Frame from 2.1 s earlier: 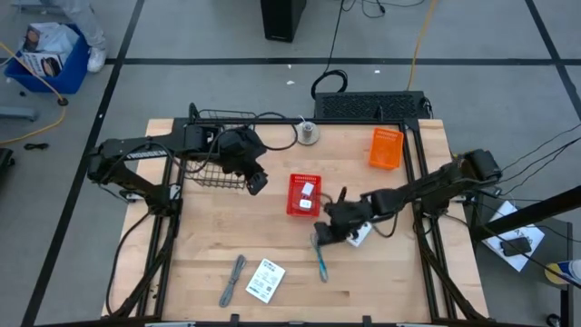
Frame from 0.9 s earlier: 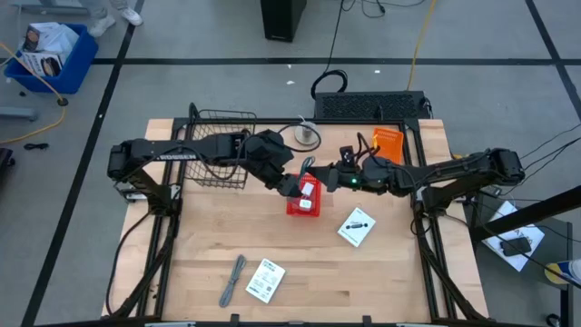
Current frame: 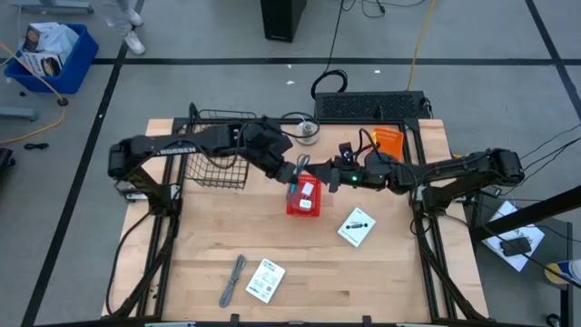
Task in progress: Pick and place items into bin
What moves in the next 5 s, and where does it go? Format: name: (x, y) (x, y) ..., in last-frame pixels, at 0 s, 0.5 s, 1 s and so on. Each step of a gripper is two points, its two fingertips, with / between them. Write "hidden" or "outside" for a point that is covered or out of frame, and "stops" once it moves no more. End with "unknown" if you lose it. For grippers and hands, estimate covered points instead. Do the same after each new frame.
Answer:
grey coiled cable with blue ties: (297, 177) (275, 165) (253, 154) (231, 142) (228, 146) (226, 150) stops
robot's left gripper: (297, 181)/(298, 181) (256, 149)/(257, 150) (222, 130)/(224, 130) (230, 147)/(232, 148) (222, 149)/(228, 152) (212, 147)/(223, 153) (206, 138)/(213, 138) (220, 190)/(228, 193) (225, 255)/(237, 258) (216, 285)/(233, 291) (217, 301)/(236, 307)
robot's right gripper: (305, 167)/(306, 166) (310, 166)/(311, 162) (312, 166)/(312, 160) (313, 165)/(312, 161) (311, 168)/(312, 163) (309, 186)/(308, 178) (291, 215)/(289, 205) (293, 213)/(292, 204) (302, 223)/(301, 214) (305, 227)/(303, 219) (305, 227)/(303, 219)

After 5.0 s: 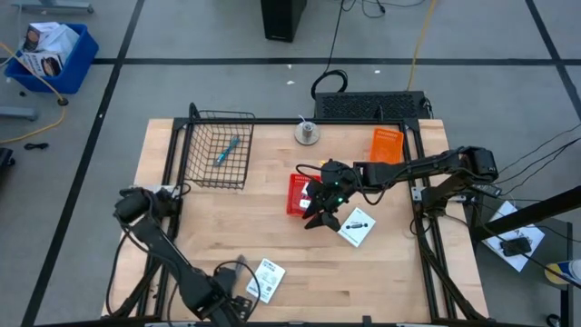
grey coiled cable: (232, 281) (233, 281) (233, 281) (236, 272) (249, 232) (250, 202) (244, 179) (227, 151) (220, 144) (224, 152) (227, 156)
robot's left gripper: (217, 301)/(236, 307) (220, 297)/(235, 302) (220, 298)/(229, 302) (225, 293)/(227, 294) (244, 250)/(246, 252) (264, 228)/(266, 229) (260, 205)/(262, 206) (209, 162)/(211, 162) (221, 146)/(223, 146) (223, 166)/(225, 166) (224, 164)/(231, 163)
robot's right gripper: (305, 227)/(303, 219) (305, 227)/(303, 219) (305, 227)/(304, 219) (304, 227)/(302, 219) (294, 220)/(291, 214) (290, 214)/(286, 208) (289, 210)/(285, 204) (293, 216)/(287, 210) (293, 217)/(288, 211) stops

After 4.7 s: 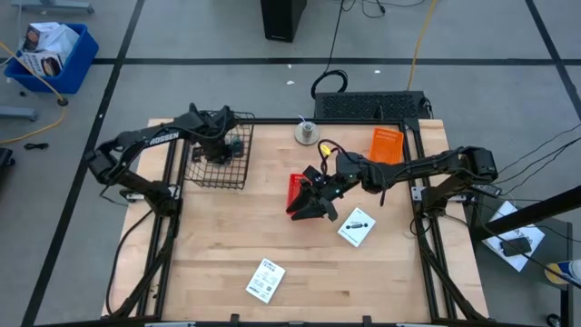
white box with green edge: (265, 281) (265, 281) (265, 281) (265, 281) (265, 281) (265, 281) (266, 282) (266, 282) (273, 274) (284, 264) (284, 264)
robot's left gripper: (224, 165)/(230, 164) (225, 167)/(233, 166) (235, 160)/(241, 159) (244, 185)/(244, 185) (248, 240)/(248, 240) (254, 275)/(254, 275) (256, 283)/(256, 283) (254, 285)/(254, 285) (262, 279)/(262, 279) (275, 273)/(275, 273) (259, 266)/(259, 266)
robot's right gripper: (292, 216)/(288, 211) (293, 218)/(291, 212) (294, 219)/(293, 213) (307, 241)/(307, 235) (310, 249)/(312, 240) (306, 266)/(310, 260) (294, 278)/(300, 273) (289, 270)/(295, 265) (287, 277)/(293, 272) (295, 275)/(301, 270) (299, 279)/(304, 273)

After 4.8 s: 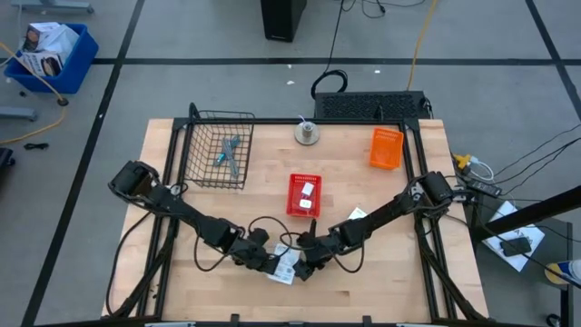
white box with green edge: (284, 264) (284, 264) (283, 263) (279, 265) (278, 274) (282, 280) (286, 284) (286, 284) (286, 284) (284, 282) (284, 277)
robot's left gripper: (270, 269)/(270, 269) (261, 261)/(261, 261) (265, 262)/(265, 262) (270, 261)/(270, 262) (269, 268)/(269, 268) (276, 271)/(276, 271) (274, 271)/(274, 271) (275, 274)/(275, 274) (278, 273)/(278, 273) (272, 274)/(272, 274) (280, 261)/(281, 261)
robot's right gripper: (296, 276)/(303, 271) (305, 274)/(305, 273) (299, 258)/(299, 258) (294, 258)/(294, 258) (295, 260)/(295, 260) (295, 260)/(295, 260) (304, 277)/(304, 277) (306, 285)/(306, 285) (301, 286)/(301, 286) (291, 275)/(291, 275) (292, 265)/(292, 265)

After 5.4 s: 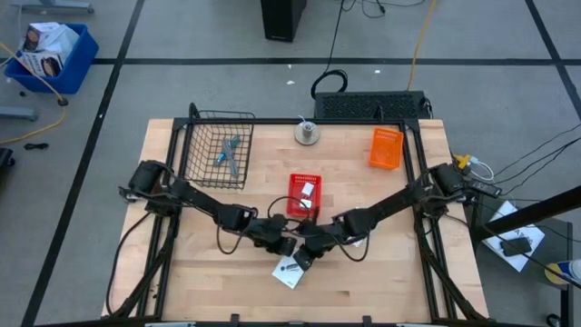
white box with green edge: (291, 268) (291, 268) (291, 267) (288, 272) (285, 273) stops
robot's left gripper: (292, 254)/(292, 254) (268, 255)/(268, 255) (278, 260)/(278, 260) (276, 270)/(276, 270) (274, 269)/(274, 269) (278, 266)/(278, 266) (278, 267)/(279, 267) (280, 268)/(281, 268) (281, 268)/(281, 268) (268, 265)/(270, 266) (258, 238)/(259, 239)
robot's right gripper: (296, 259)/(296, 259) (309, 269)/(309, 269) (307, 273)/(307, 273) (297, 272)/(297, 272) (294, 272)/(294, 272) (282, 268)/(282, 268) (287, 268)/(287, 268) (288, 271)/(288, 271) (290, 277)/(291, 276) (298, 281)/(298, 279) (307, 270)/(307, 265)

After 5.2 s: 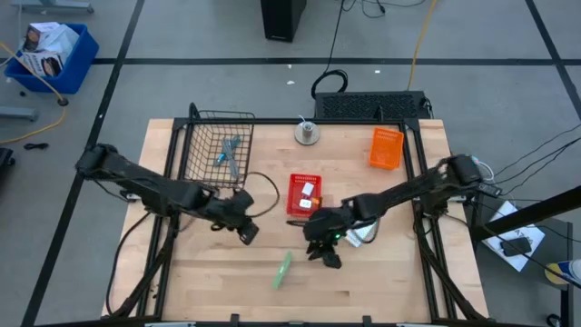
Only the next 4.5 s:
white box with green edge: (282, 271) (282, 271) (282, 271) (282, 271) (292, 242) (305, 206) (318, 170) (361, 136) (385, 133) (384, 144)
robot's left gripper: (257, 228)/(258, 229) (254, 213)/(255, 214) (258, 212)/(259, 213) (257, 216)/(258, 217) (257, 218)/(258, 219) (256, 219)/(257, 220) (265, 209)/(266, 211) (267, 204)/(268, 205) (268, 198)/(269, 199) (268, 197)/(269, 198)
robot's right gripper: (309, 260)/(307, 255) (302, 245)/(299, 238) (298, 255)/(290, 241) (290, 266)/(280, 254) (288, 262)/(285, 258) (290, 229)/(290, 227) (325, 175)/(326, 173) (375, 140)/(377, 139) (395, 143)/(396, 143) (395, 153)/(395, 154)

